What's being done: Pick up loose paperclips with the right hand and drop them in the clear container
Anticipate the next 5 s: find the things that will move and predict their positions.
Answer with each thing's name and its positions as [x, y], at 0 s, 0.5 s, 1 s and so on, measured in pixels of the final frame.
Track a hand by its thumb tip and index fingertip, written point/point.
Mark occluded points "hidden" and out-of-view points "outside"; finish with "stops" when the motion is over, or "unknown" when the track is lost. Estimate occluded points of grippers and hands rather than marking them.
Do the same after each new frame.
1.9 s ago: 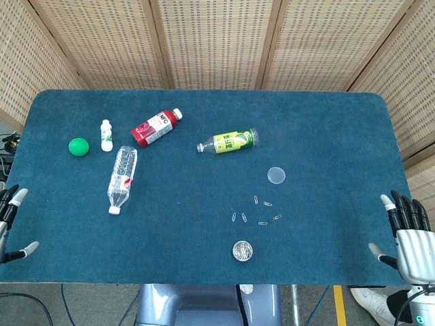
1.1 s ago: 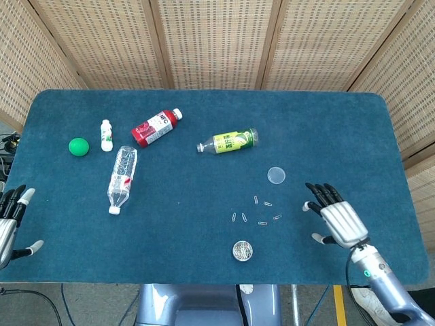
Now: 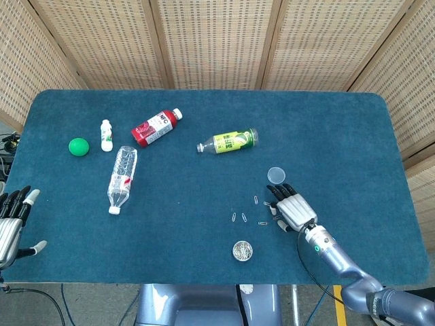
silver paperclip: [277, 217] [277, 217] [277, 217] [275, 216] [266, 221] [250, 236] [239, 248] [241, 251] stops
right robot hand: [279, 221]/[275, 214] [279, 221]/[276, 214] [278, 219]/[276, 216] [276, 218]/[274, 215] [267, 222]/[265, 220] [251, 237]/[250, 235] [241, 249]/[238, 247] [244, 251]/[237, 245] [247, 244]/[235, 230] [258, 227]/[254, 215] [263, 226]/[260, 217]

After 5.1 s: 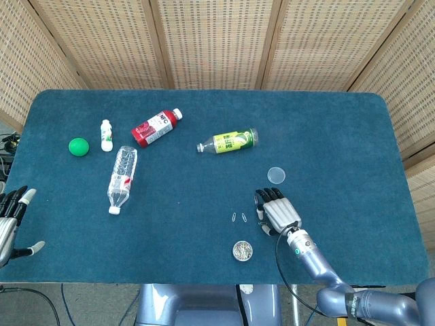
silver paperclip: [263, 223] [263, 223] [263, 223] [262, 223] [261, 223] [254, 227] [245, 244] [241, 251] stops
right robot hand: [263, 226]/[261, 219] [264, 226]/[262, 220] [264, 226]/[262, 221] [263, 225]/[262, 222] [261, 224]/[261, 222] [255, 228]/[255, 225] [246, 245]/[244, 242] [242, 253]/[239, 249] [244, 247]/[236, 238] [248, 224]/[244, 217] [255, 210]/[253, 202]

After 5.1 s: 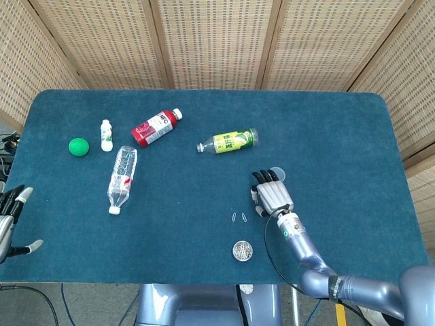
silver paperclip: hidden [268, 204] [268, 204] [268, 204] [267, 202] [265, 199] [250, 228] [243, 248] [241, 253] stops
right robot hand: [257, 207]/[255, 200] [266, 206]/[265, 198] [268, 206]/[266, 199] [267, 206]/[266, 200] [267, 203]/[266, 201] [265, 200]/[264, 198] [251, 229]/[249, 226] [244, 249]/[242, 246] [243, 254]/[240, 251] [243, 253]/[237, 247] [273, 232]/[260, 209]

